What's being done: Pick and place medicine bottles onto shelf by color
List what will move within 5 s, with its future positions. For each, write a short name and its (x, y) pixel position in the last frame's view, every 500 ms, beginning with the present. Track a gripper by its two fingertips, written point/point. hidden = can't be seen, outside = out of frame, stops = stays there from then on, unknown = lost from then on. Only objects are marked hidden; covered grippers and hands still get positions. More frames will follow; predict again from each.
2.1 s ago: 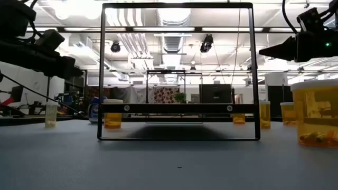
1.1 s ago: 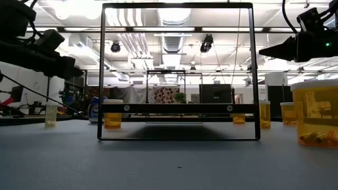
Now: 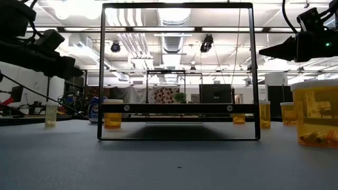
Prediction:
robot's left gripper: (81, 78)/(82, 78) (81, 78)/(82, 78) (81, 77)/(82, 78) (81, 78)/(82, 78) (92, 72)/(92, 71) (94, 66)/(94, 65) (99, 28)/(99, 27) (112, 14)/(112, 14) (126, 30)/(126, 29) (124, 49)/(124, 48) (117, 79)/(115, 79)
robot's right gripper: (257, 62)/(257, 62) (257, 62)/(257, 62) (257, 62)/(257, 62) (257, 62)/(257, 62) (258, 63)/(258, 63) (258, 62)/(258, 62) (257, 30)/(257, 30) (252, 19)/(252, 19) (252, 12)/(252, 12) (248, 24)/(248, 24) (247, 30)/(247, 30)

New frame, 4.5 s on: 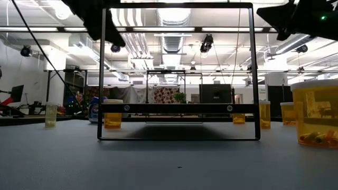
wide amber pill bottle: (112, 114) (112, 114) (112, 114) (112, 114) (112, 114) (112, 114) (113, 110) (124, 90) (150, 82) (154, 93) (154, 93)
robot's left gripper: (124, 49)/(124, 48) (117, 79)/(115, 79) (115, 95)/(110, 94) (117, 96)/(113, 95) (115, 102)/(111, 101) (115, 103)/(112, 103) (113, 105)/(110, 105) (129, 75)/(127, 74) (152, 79)/(153, 80) (152, 86)/(153, 87) (153, 88)/(155, 89)
robot's right gripper: (248, 24)/(248, 24) (247, 30)/(247, 30) (246, 36)/(246, 36) (246, 36)/(246, 36) (246, 38)/(246, 38) (246, 38)/(246, 38) (246, 38)/(246, 38) (246, 39)/(246, 39) (246, 39)/(246, 39) (246, 39)/(246, 39) (246, 42)/(246, 42)

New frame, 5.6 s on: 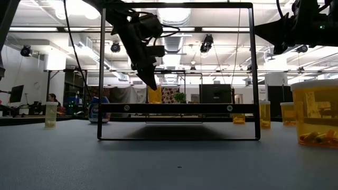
robot's left gripper: (153, 89)/(155, 90) (151, 87)/(152, 89) (152, 78)/(151, 78) (154, 88)/(154, 88) (153, 87)/(153, 87) (154, 83)/(154, 83) (155, 17)/(155, 17) outside outside outside (112, 2)/(112, 2)
robot's right gripper: (246, 42)/(246, 42) (246, 42)/(246, 42) (246, 42)/(246, 42) (246, 42)/(246, 42) (246, 44)/(246, 44) (246, 44)/(246, 44) (241, 16)/(241, 16) (213, 14)/(213, 14) (227, 52)/(227, 52) (241, 78)/(241, 78) (237, 93)/(247, 93)

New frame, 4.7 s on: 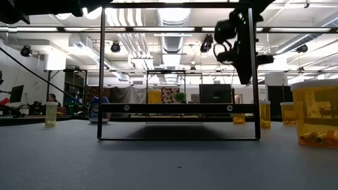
wide amber pill bottle: (239, 114) (239, 114) (239, 114) (239, 114) (242, 104) (219, 91) (191, 84) (178, 92) (178, 96) stops
robot's right gripper: (243, 84)/(245, 84) (233, 99)/(248, 98) (230, 107)/(246, 105) (233, 108)/(244, 106) (238, 100)/(247, 98) (220, 71)/(224, 74) (187, 78)/(192, 79) (175, 89)/(180, 89) (175, 90)/(181, 89) (176, 78)/(183, 78) (191, 85)/(192, 85)

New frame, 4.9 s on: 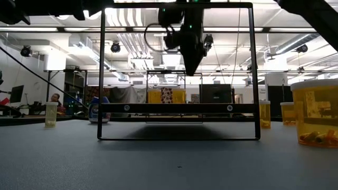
robot's right gripper: (191, 78)/(192, 78) (184, 99)/(184, 99) (181, 97)/(181, 97) (187, 83)/(187, 83) (212, 65)/(212, 65) (261, 76)/(262, 77) (271, 90)/(273, 92) (266, 105)/(267, 106) (262, 108)/(262, 108) (262, 108)/(262, 108) (260, 106)/(260, 107)

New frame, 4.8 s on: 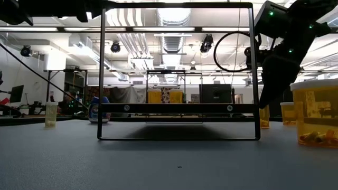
slim amber pill bottle: (264, 115) (257, 105) (232, 63) (197, 59) (184, 67) (178, 78) (171, 89) (170, 91) (170, 91) (167, 91) (164, 91)
robot's right gripper: (260, 107)/(261, 108) (253, 96)/(254, 97) (228, 57)/(229, 60) (191, 51)/(193, 54) (175, 63)/(177, 67) (170, 79)/(172, 81) (167, 83)/(169, 85) (167, 69)/(170, 72) (188, 81)/(188, 81) (175, 86)/(175, 86) (175, 90)/(175, 90)

